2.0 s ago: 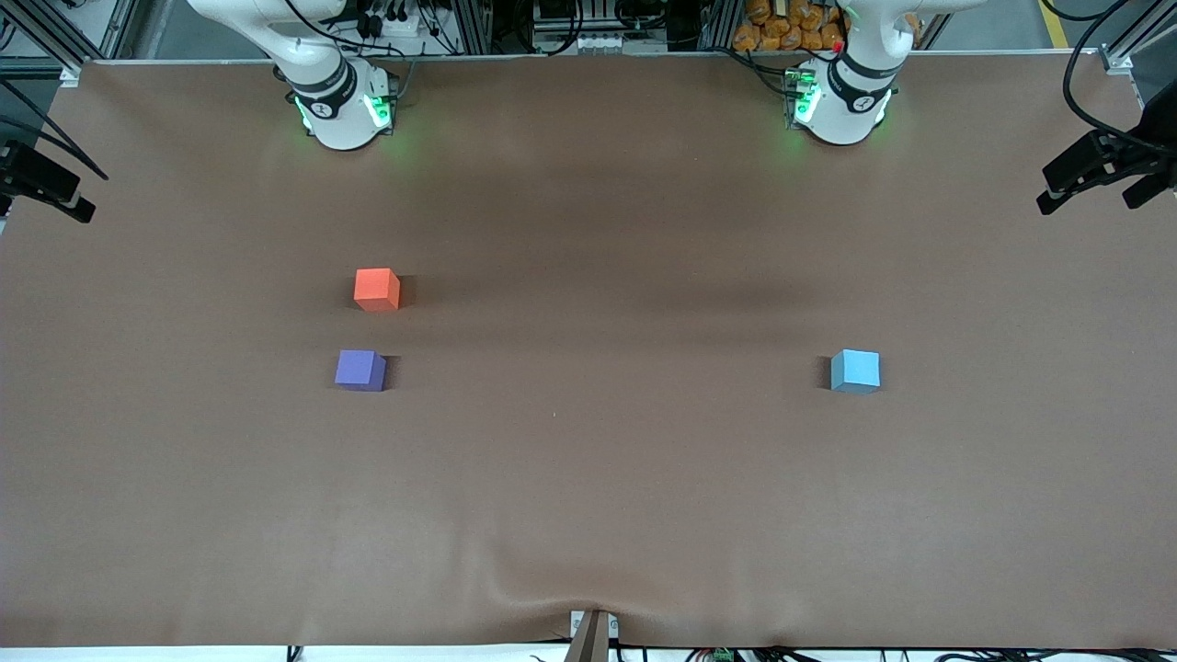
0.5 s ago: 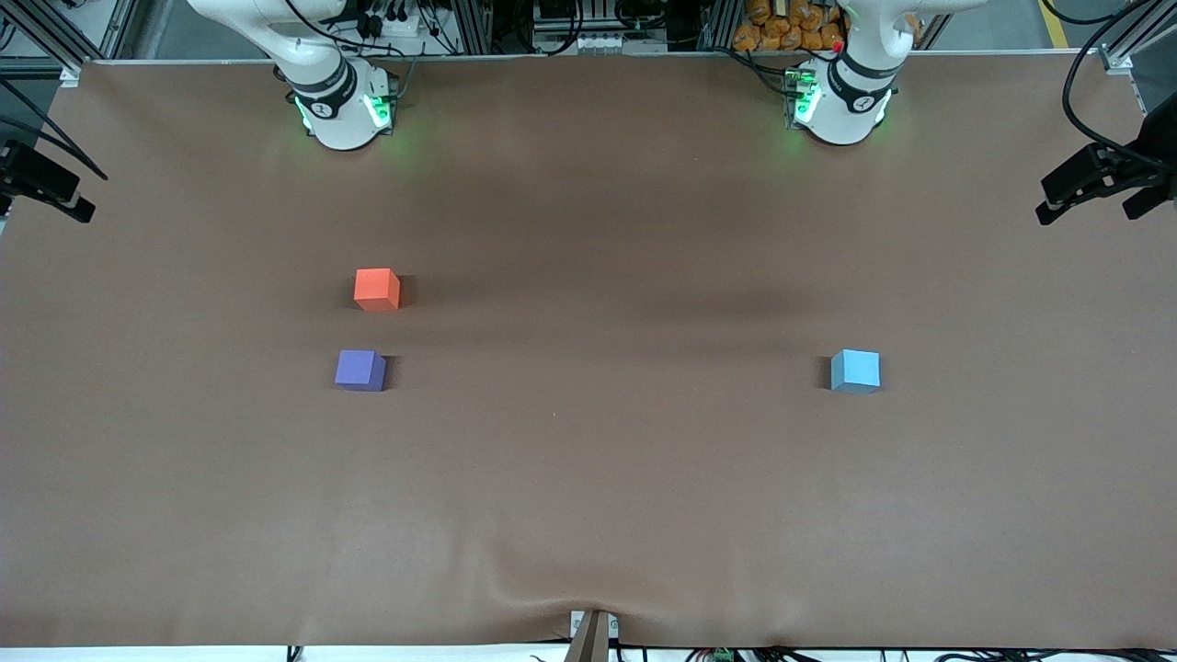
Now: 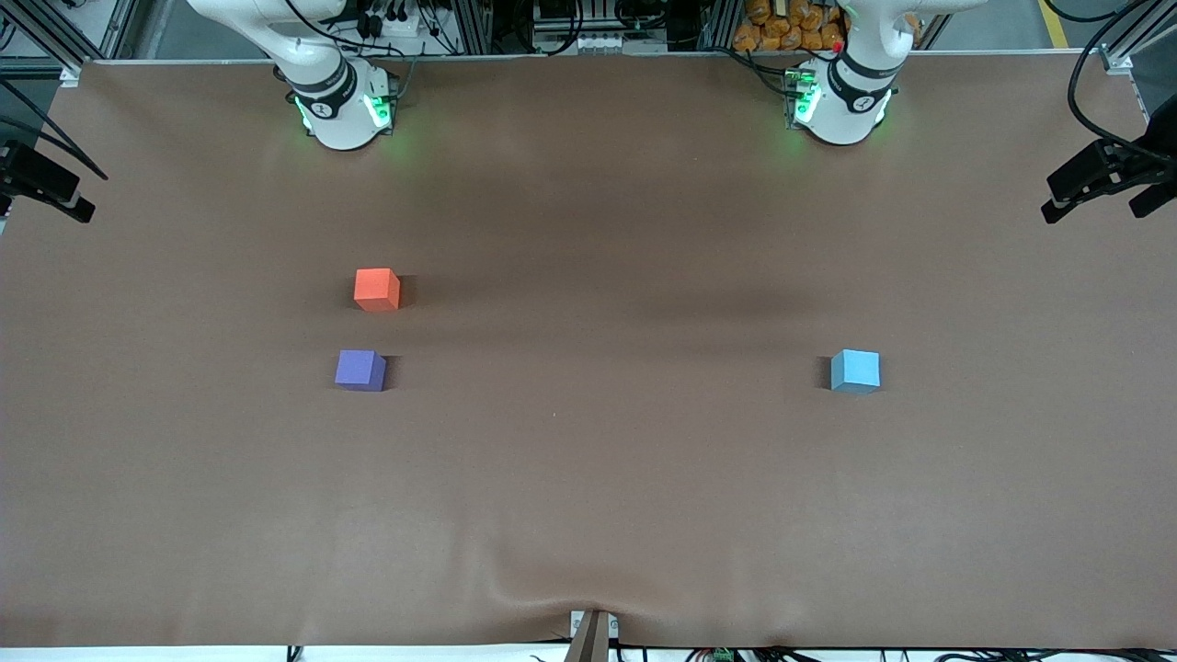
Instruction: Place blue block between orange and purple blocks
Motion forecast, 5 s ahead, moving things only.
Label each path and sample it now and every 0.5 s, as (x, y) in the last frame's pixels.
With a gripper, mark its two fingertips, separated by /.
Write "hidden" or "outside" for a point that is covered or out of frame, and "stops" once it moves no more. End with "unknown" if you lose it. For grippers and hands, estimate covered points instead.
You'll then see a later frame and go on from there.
light blue block: (855, 370) (855, 370) (855, 370) (855, 370) (855, 370) (855, 370) (855, 370) (855, 370) (855, 370) (849, 373) (800, 385)
robot's left gripper: (1050, 218)/(1131, 211) (1055, 218)/(1136, 210) (1054, 216)/(1135, 211) (1009, 229)/(1086, 227) (902, 285)/(968, 293) (855, 317)/(911, 331) (849, 351)/(899, 361) (842, 361)/(890, 366) (840, 363)/(884, 368) (842, 370)/(872, 373) (789, 379)/(820, 386)

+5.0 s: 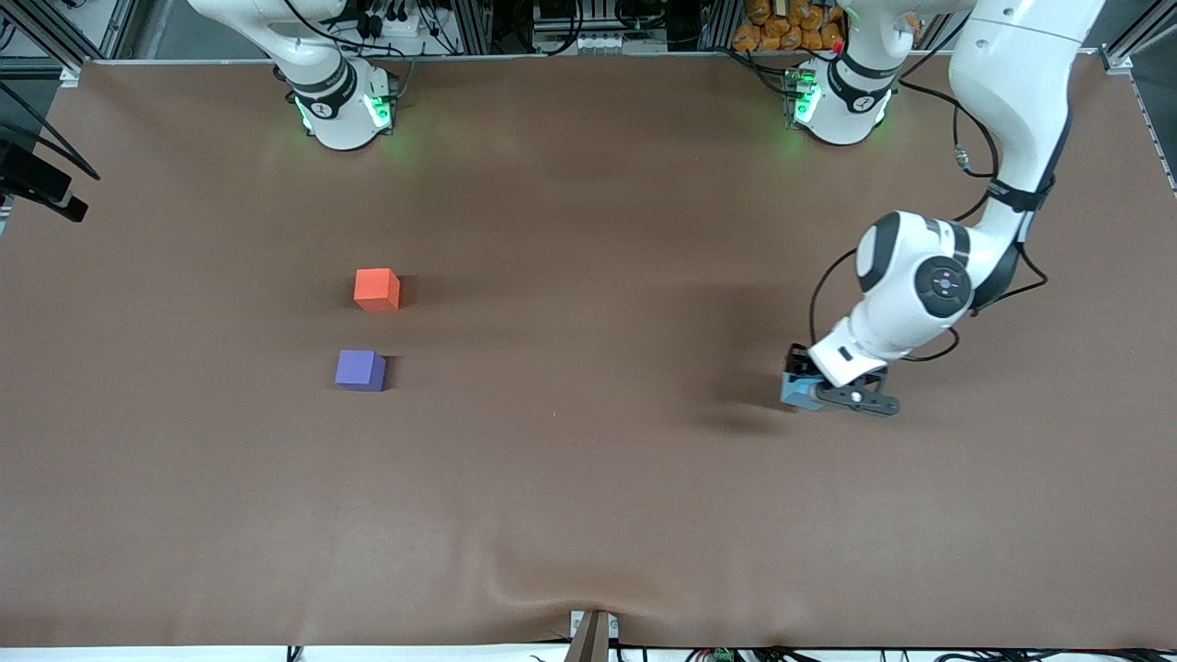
light blue block: (804, 386) (698, 365) hidden (548, 294) (539, 298) (532, 290) stops
robot's left gripper: (792, 379)/(823, 386) (682, 353)/(715, 362) (590, 318)/(621, 325) (542, 288)/(572, 294) (522, 296)/(552, 301) (512, 275)/(541, 281) (510, 278)/(553, 285) (512, 292)/(567, 297) (683, 354)/(746, 337) (912, 356)/(979, 335) (1039, 334)/(1111, 316)
robot's right gripper: (3, 207)/(82, 214) (4, 207)/(82, 214) (4, 207)/(83, 214) (4, 207)/(83, 215) (11, 213)/(89, 221) (45, 240)/(118, 248) (120, 272)/(189, 274) (240, 291)/(303, 290) (370, 310)/(430, 314) (446, 318)/(500, 323) (480, 308)/(527, 317)

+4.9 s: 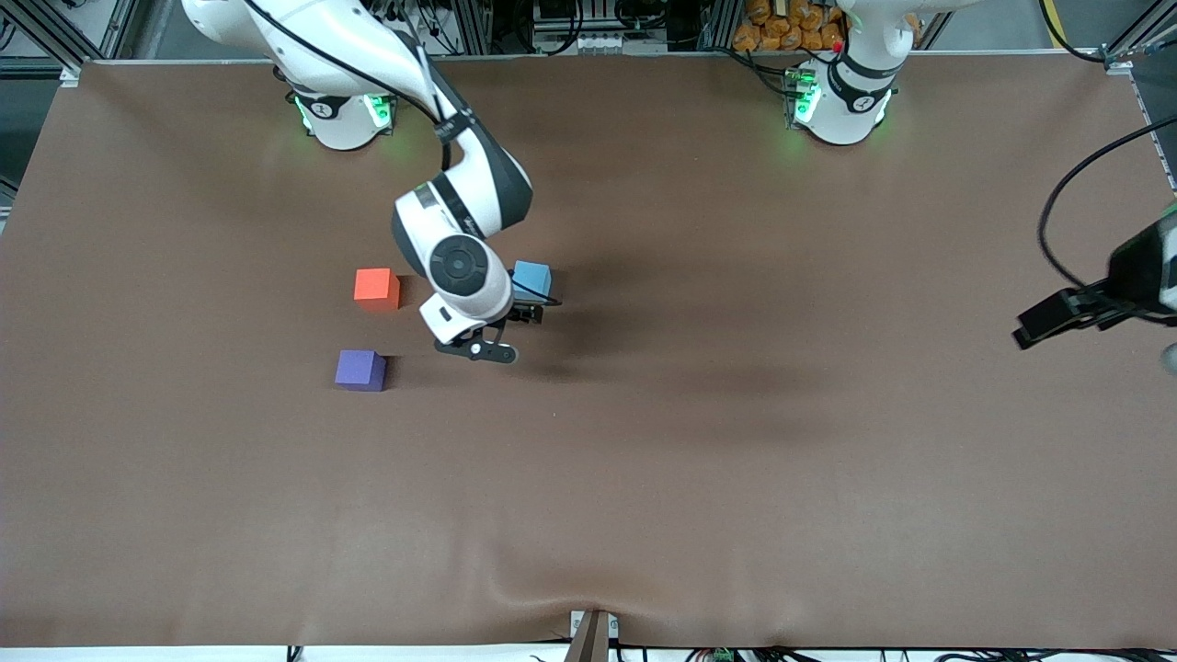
light blue block: (532, 283) hidden hidden (532, 283) (522, 283) (447, 300) (388, 313) (360, 318) (361, 320) (364, 325) (365, 329)
robot's left gripper: (1026, 340)/(1098, 322) (1045, 309)/(1121, 293) (1029, 267)/(1106, 255) (1033, 259)/(1110, 246) (1028, 259)/(1106, 247) (1018, 268)/(1095, 258) (1016, 269)/(1093, 258) (1027, 270)/(1105, 262) (1047, 271)/(1124, 262) stops
robot's right gripper: (476, 310)/(525, 318) (493, 293)/(540, 302) (503, 286)/(550, 292) (500, 283)/(545, 288) (509, 281)/(538, 286) (432, 308)/(463, 313) (359, 310)/(390, 311) (341, 316)/(371, 317) (340, 320)/(371, 321) (344, 324)/(374, 326) (346, 329)/(376, 330)

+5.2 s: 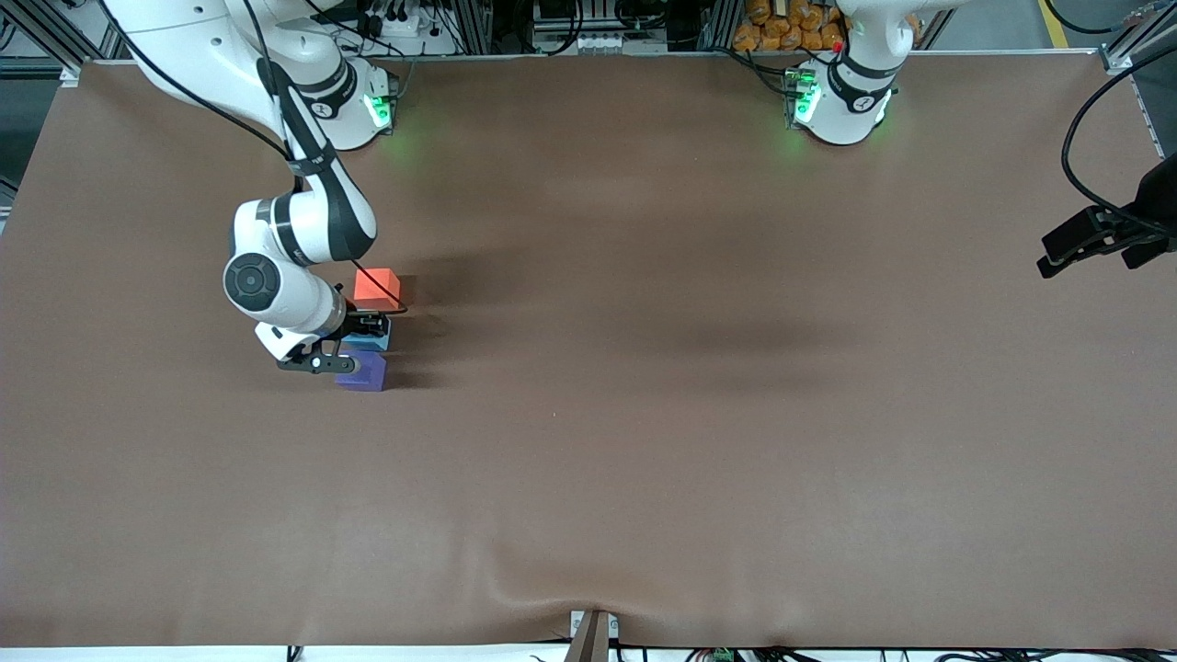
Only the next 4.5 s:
robot's left gripper: (1046, 272)/(1123, 262) (1045, 272)/(1123, 262) (1047, 272)/(1125, 262) (1042, 272)/(1120, 263) (1029, 272)/(1106, 264) (1008, 260)/(1085, 259) (1011, 250)/(1088, 249) (1016, 244)/(1094, 240) (1018, 243)/(1096, 238) (1030, 243)/(1108, 237)
robot's right gripper: (348, 331)/(377, 332) (347, 332)/(379, 334) (321, 329)/(369, 333) (283, 327)/(340, 336) (144, 336)/(215, 349) (6, 289)/(82, 302) (9, 211)/(85, 222) (26, 209)/(102, 220) stops

